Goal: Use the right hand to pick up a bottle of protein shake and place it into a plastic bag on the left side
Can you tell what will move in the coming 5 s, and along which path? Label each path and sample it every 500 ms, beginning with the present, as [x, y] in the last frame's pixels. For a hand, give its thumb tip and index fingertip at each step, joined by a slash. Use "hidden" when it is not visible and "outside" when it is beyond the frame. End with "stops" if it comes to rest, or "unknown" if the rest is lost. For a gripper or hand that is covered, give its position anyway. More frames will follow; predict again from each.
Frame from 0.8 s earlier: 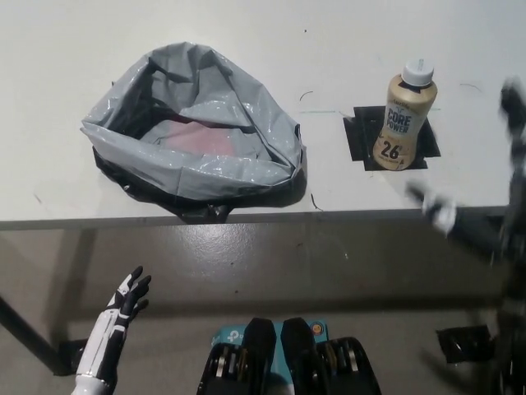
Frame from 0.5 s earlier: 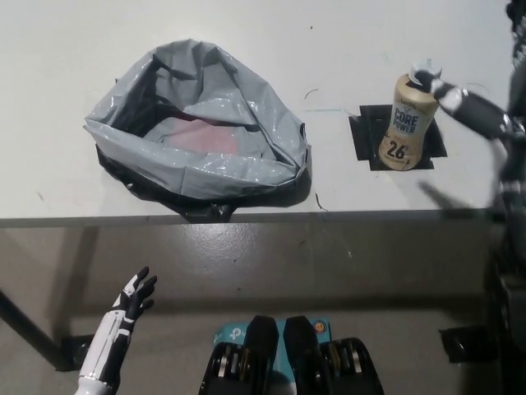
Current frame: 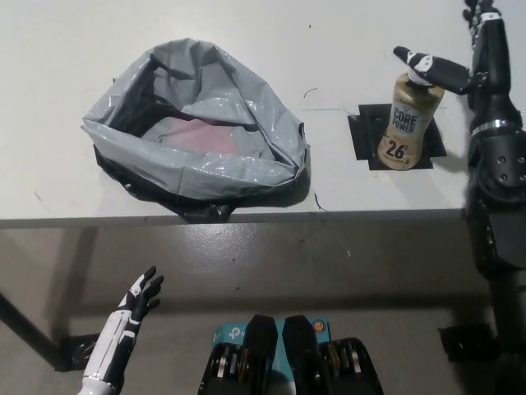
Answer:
tan protein shake bottle: [409, 116] [409, 116] [409, 118] [413, 104] [425, 47] [322, 20] [223, 30] [209, 88] [206, 135] [196, 134] [194, 135]
left robot hand: [143, 276]/[154, 267] [144, 273]/[155, 265] [142, 266]/[154, 258] [142, 260]/[154, 253] [141, 256]/[153, 248] [143, 254]/[154, 246] [148, 252]/[160, 245] [156, 249]/[168, 242] [166, 243]/[179, 237] [174, 241]/[187, 234] [172, 245]/[184, 238]
right robot hand: [395, 51]/[480, 0] [381, 86]/[444, 16] [379, 144]/[431, 95] [388, 128]/[421, 109] [398, 76]/[434, 56] [309, 55]/[342, 17] [226, 66]/[248, 16] [217, 100]/[224, 39] [233, 118]/[233, 42] [274, 84]/[302, 12] [339, 155]/[392, 81]

